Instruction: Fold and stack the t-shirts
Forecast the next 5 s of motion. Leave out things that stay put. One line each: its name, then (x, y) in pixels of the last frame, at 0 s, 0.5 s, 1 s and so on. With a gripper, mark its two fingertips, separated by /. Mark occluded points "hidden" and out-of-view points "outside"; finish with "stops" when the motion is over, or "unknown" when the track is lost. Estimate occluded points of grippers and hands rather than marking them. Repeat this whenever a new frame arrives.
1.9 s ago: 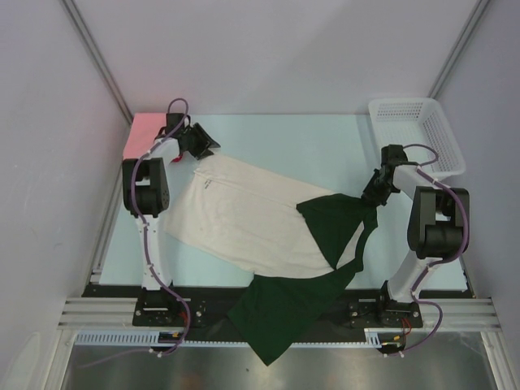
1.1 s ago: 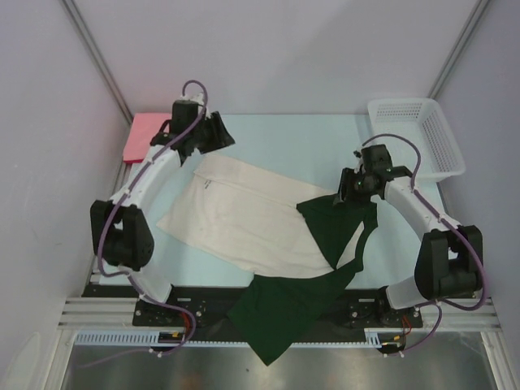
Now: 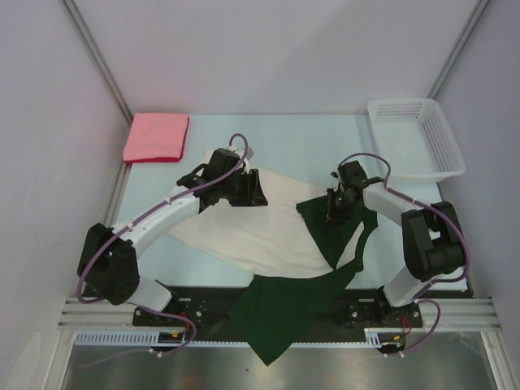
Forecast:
robot's left gripper: (255, 203)/(267, 203) (257, 211)/(273, 208) (280, 229)/(296, 231) (285, 232)/(299, 234) (291, 236)/(298, 237) (294, 235)/(294, 235) (289, 231)/(289, 231) (286, 232)/(286, 232) (281, 237)/(283, 238) (247, 199)/(263, 200) (219, 148)/(233, 149)
robot's right gripper: (322, 225)/(323, 225) (297, 223)/(310, 227) (327, 252)/(333, 256) (330, 263)/(339, 271) (330, 264)/(335, 269) (330, 264)/(330, 264) (330, 264)/(330, 264) (329, 265)/(329, 265) (330, 266)/(332, 268) (360, 210)/(377, 224) (367, 203)/(383, 216)

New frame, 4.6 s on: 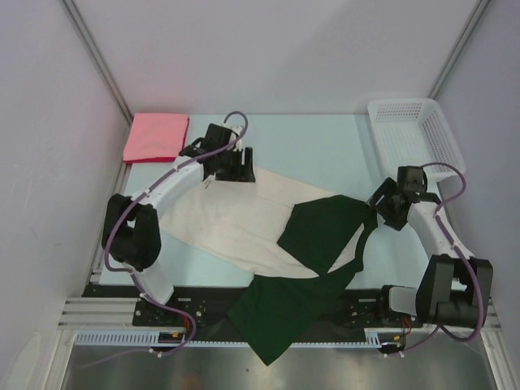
cream and dark green t-shirt: (274, 245) (274, 245) (274, 245) (274, 245) (274, 245) (274, 245) (274, 244) (273, 235) stops
robot's left gripper: (237, 180)/(255, 181) (211, 144)/(222, 145) (204, 150)/(214, 151) (205, 152)/(216, 154) (209, 154)/(214, 154) (212, 154)/(212, 154) (211, 153)/(212, 153) (210, 146)/(210, 146) (187, 142)/(204, 138) (158, 198)/(168, 190) (156, 216)/(166, 207)
robot's right gripper: (368, 207)/(385, 221) (365, 202)/(381, 214) (365, 196)/(380, 206) (369, 198)/(384, 207) (368, 200)/(383, 210) (367, 200)/(382, 210) (372, 205)/(372, 205) (378, 198)/(378, 198) (379, 190)/(401, 201) (329, 243)/(352, 248) (302, 294)/(325, 294)

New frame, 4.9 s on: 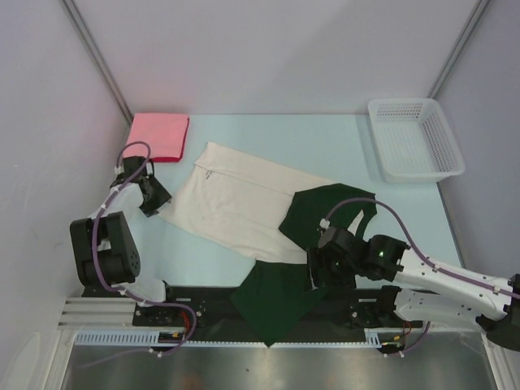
robot's left gripper: (158, 211)/(168, 202) (154, 220)/(160, 214) (158, 215)/(163, 210) (163, 213)/(163, 213) (162, 215)/(162, 215) (162, 216)/(162, 216) (160, 218)/(160, 218) stops
robot's right gripper: (306, 289)/(328, 289) (296, 293)/(319, 297) (288, 296)/(311, 299) (294, 302)/(316, 309) (293, 310)/(307, 316) (302, 314)/(307, 317) (304, 314)/(304, 314) (296, 301)/(304, 305) (300, 304)/(308, 308) (308, 304)/(308, 304) (320, 290)/(320, 290)

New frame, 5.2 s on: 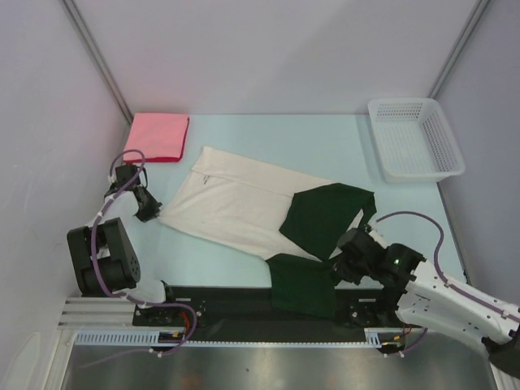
cream and dark green t-shirt: (277, 223) (279, 208) (278, 203) stops
robot's left gripper: (157, 215)/(157, 215) (170, 181)/(170, 181) (181, 163)/(181, 163) (185, 161)/(185, 161) (190, 160)/(190, 160) (183, 159)/(191, 154) (189, 166)/(197, 163) (209, 183)/(213, 182) (202, 189)/(206, 188) (200, 190)/(203, 189) (232, 182)/(244, 180)
robot's right gripper: (331, 271)/(331, 271) (351, 225)/(351, 225) (349, 209)/(349, 209) (348, 205)/(348, 205) (350, 205)/(350, 205) (349, 203)/(350, 204) (329, 178)/(341, 181) (277, 202)/(277, 202) (277, 208)/(278, 208) (283, 193)/(284, 193) (316, 185)/(329, 190)

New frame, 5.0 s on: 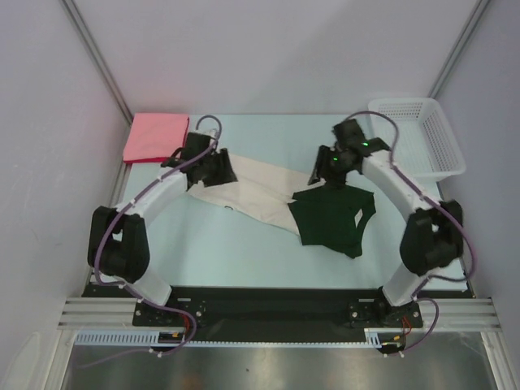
robot's left gripper: (225, 183)/(237, 180) (299, 230)/(305, 231) (303, 245)/(312, 245) (303, 243)/(315, 243) (306, 244)/(311, 244) (306, 246)/(308, 246) (309, 242)/(309, 242) (309, 240)/(309, 240) (311, 207)/(311, 207) (312, 194)/(312, 194) (297, 205)/(297, 205)
robot's right gripper: (310, 184)/(322, 188) (357, 219)/(368, 229) (355, 221)/(366, 231) (355, 222)/(367, 232) (356, 228)/(364, 234) (355, 236)/(360, 240) (355, 237)/(361, 241) (355, 239)/(356, 239) (352, 210)/(352, 210) (350, 198)/(350, 198) (346, 205)/(346, 205)

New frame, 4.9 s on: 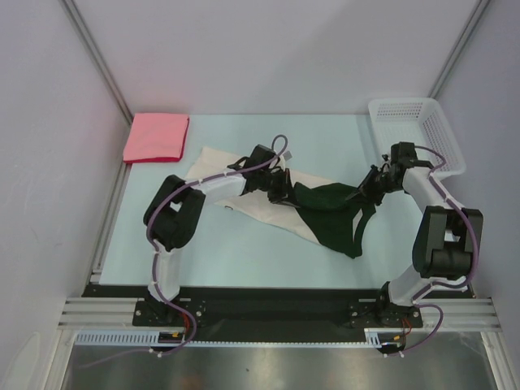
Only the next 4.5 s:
robot's left gripper: (300, 205)/(300, 205) (295, 211)/(295, 211) (277, 210)/(287, 209) (300, 200)/(306, 199) (295, 199)/(302, 197) (285, 193)/(295, 191) (196, 179)/(212, 169) (177, 196)/(188, 183) (177, 194)/(185, 184) (179, 190)/(179, 190)
robot's right gripper: (347, 200)/(347, 200) (343, 219)/(343, 219) (339, 215)/(348, 221) (333, 206)/(335, 207) (336, 213)/(337, 214) (333, 208)/(343, 215) (340, 201)/(353, 216) (339, 231)/(348, 253) (338, 241)/(345, 263) (337, 241)/(341, 257)

